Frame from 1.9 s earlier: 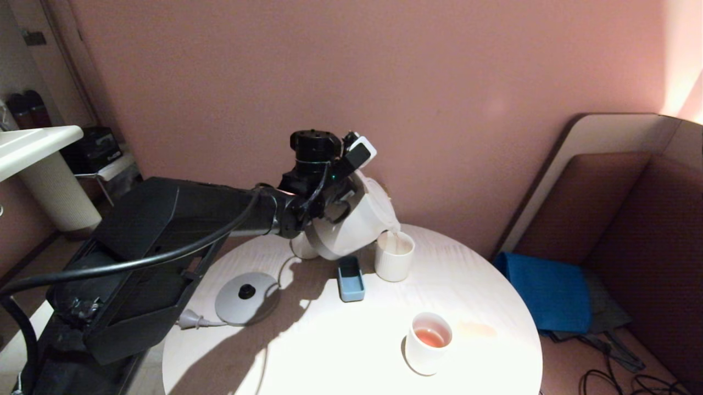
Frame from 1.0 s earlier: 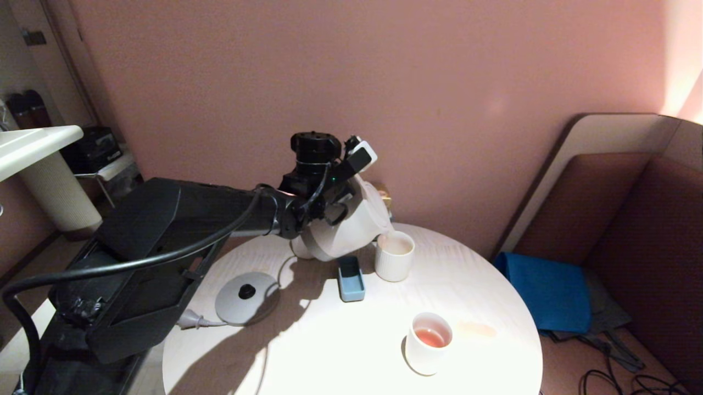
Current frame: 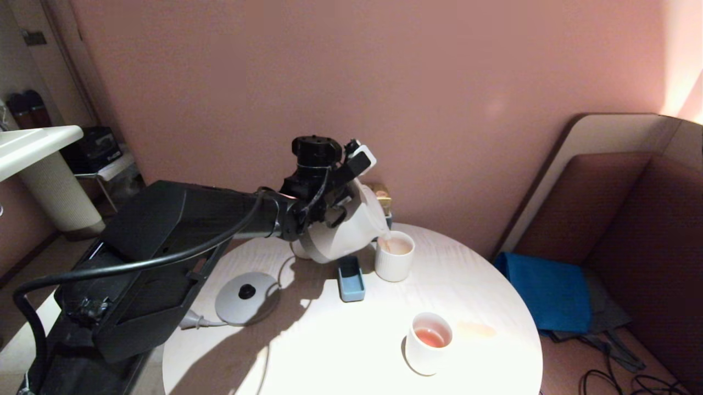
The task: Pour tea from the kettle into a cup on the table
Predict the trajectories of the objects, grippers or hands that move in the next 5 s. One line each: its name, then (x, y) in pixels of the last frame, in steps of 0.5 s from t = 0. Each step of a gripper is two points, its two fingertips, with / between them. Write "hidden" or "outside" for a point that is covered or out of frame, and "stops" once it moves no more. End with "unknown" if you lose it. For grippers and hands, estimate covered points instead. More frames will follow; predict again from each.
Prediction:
white electric kettle: (342, 221) (342, 220) (343, 219) (344, 218) (344, 218) (346, 214) (348, 199) (340, 181) (285, 179) (242, 216) (205, 250)
robot's left gripper: (339, 159)/(344, 166) (339, 159)/(344, 166) (338, 158)/(343, 165) (338, 157)/(343, 163) (337, 157)/(342, 163) (336, 152)/(342, 159) (325, 137)/(332, 142) (304, 124)/(313, 127) (235, 118)/(245, 120) (165, 144)/(176, 144) (144, 194)/(156, 194)

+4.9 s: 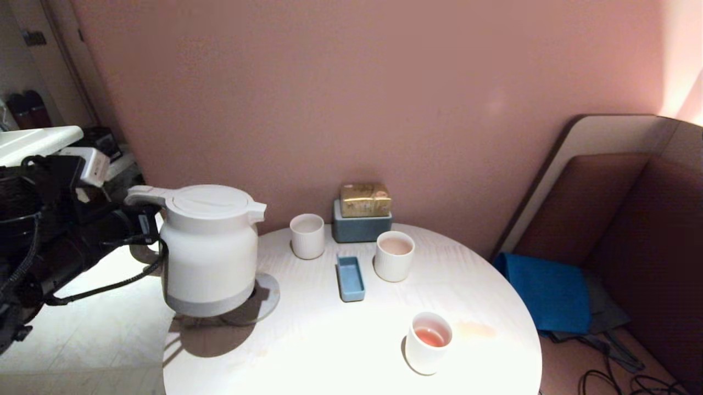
white electric kettle: (204, 249) (209, 258) (214, 267) (220, 275) (224, 270) (228, 268) (232, 270) stops
robot's left gripper: (145, 191)/(157, 192) (143, 198)/(153, 196) (154, 224)/(164, 222) (165, 243)/(174, 240) (167, 230)/(176, 228) (173, 240)/(181, 238) (181, 245)/(190, 243) (178, 249)/(187, 247) (177, 256)/(191, 255) (167, 259)/(203, 255) (153, 263)/(200, 257)

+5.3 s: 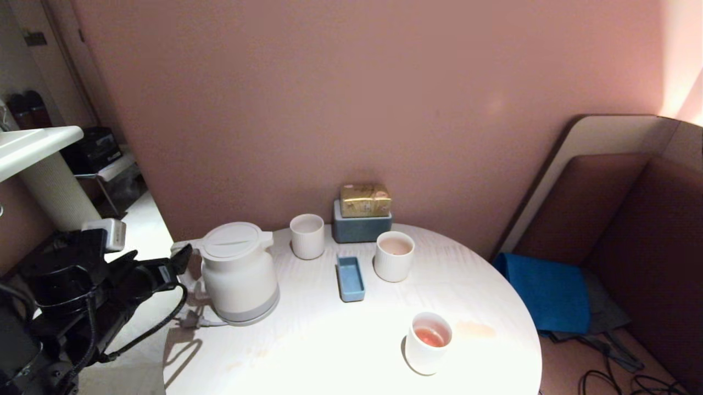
robot's left gripper: (135, 247)/(188, 240) (91, 250)/(159, 246) outside/(30, 277) outside outside outside outside outside stops

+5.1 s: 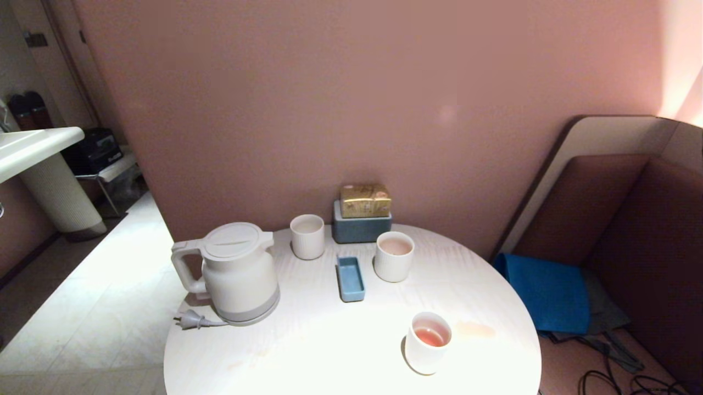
robot's right gripper: outside (642, 283)/(643, 282) (606, 292)/(606, 291) (589, 253)/(589, 253) (568, 225)/(568, 225) (544, 223)/(544, 223) (509, 237)/(509, 236) (480, 241)/(480, 241) (468, 238)/(468, 238) (491, 233)/(492, 232) (576, 258)/(578, 258)

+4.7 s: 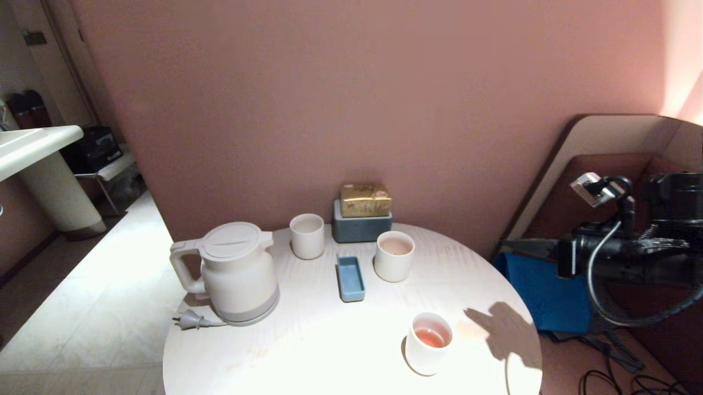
white electric kettle: (235, 273) (235, 273) (235, 273) (235, 273) (235, 273) (235, 273) (234, 273) (232, 270) (229, 268) (222, 263) (208, 256)
robot's right gripper: (510, 238)/(511, 237) (624, 273)/(626, 273) outside outside outside outside outside stops

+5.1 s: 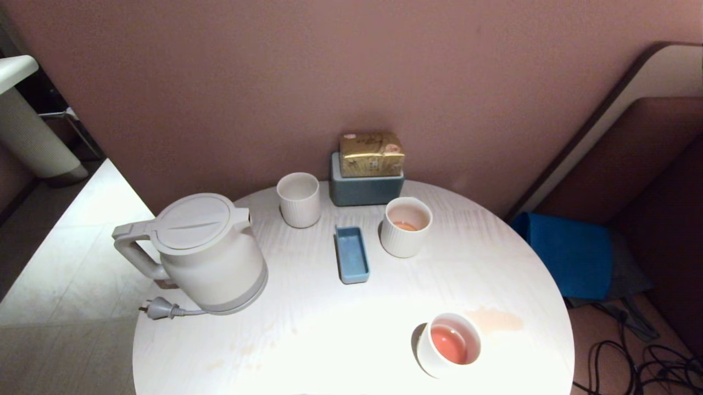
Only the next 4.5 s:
robot's right gripper: outside outside outside outside outside outside (589, 152)/(590, 152) (500, 170)/(500, 170) (475, 197)/(476, 197) (478, 209)/(478, 209)

